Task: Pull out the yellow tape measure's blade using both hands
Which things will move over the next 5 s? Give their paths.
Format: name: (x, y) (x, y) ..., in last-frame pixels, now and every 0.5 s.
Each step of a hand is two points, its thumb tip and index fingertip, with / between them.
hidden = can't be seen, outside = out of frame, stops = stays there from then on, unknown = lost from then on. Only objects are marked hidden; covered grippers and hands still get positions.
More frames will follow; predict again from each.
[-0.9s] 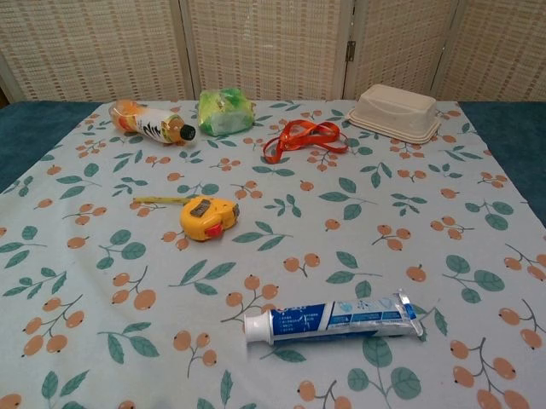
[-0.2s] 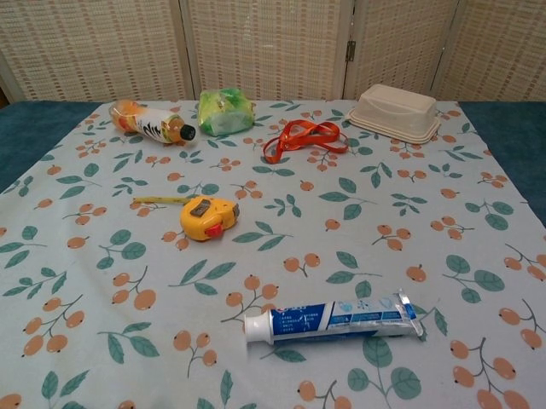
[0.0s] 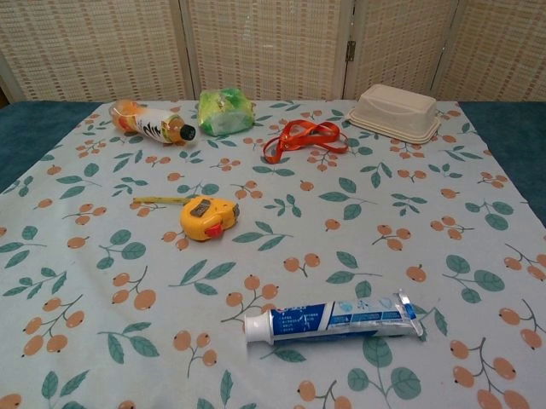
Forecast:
yellow tape measure: (206, 216) (206, 216) (206, 216) (206, 216) (207, 216) (220, 208) (267, 173) (304, 163) (319, 164) (320, 168) (320, 172)
left robot hand: outside (69, 181)/(109, 106) (179, 227)/(228, 159) (190, 238)/(225, 190) (196, 237)/(222, 195) (213, 229)/(232, 188) (260, 200)/(278, 145) (295, 195)/(313, 133) (311, 199)/(329, 134) (313, 200)/(330, 136) (313, 204)/(331, 141)
right robot hand: outside outside outside outside outside outside (544, 124)/(531, 83) (426, 141)/(398, 107) (388, 163)/(369, 137) (380, 163)/(362, 141) (371, 165)/(358, 143)

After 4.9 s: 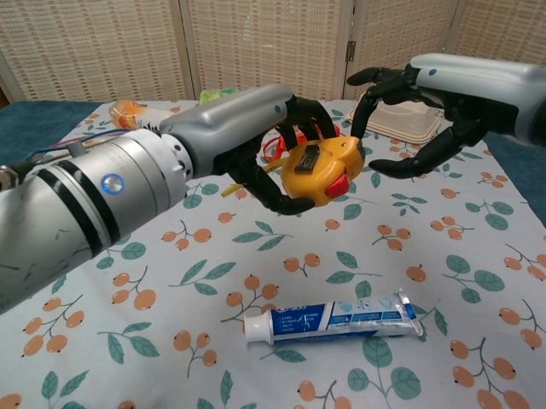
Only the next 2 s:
yellow tape measure: (321, 171) (316, 176) (313, 179) (296, 180) (262, 178)
left robot hand: (314, 204)/(332, 140) (309, 208)/(328, 146) (306, 210)/(325, 150) (285, 211)/(304, 154) (231, 211)/(251, 159)
right robot hand: (370, 164)/(355, 140) (375, 168)/(371, 154) (370, 171)/(373, 159) (378, 168)/(383, 156) (434, 151)/(439, 139)

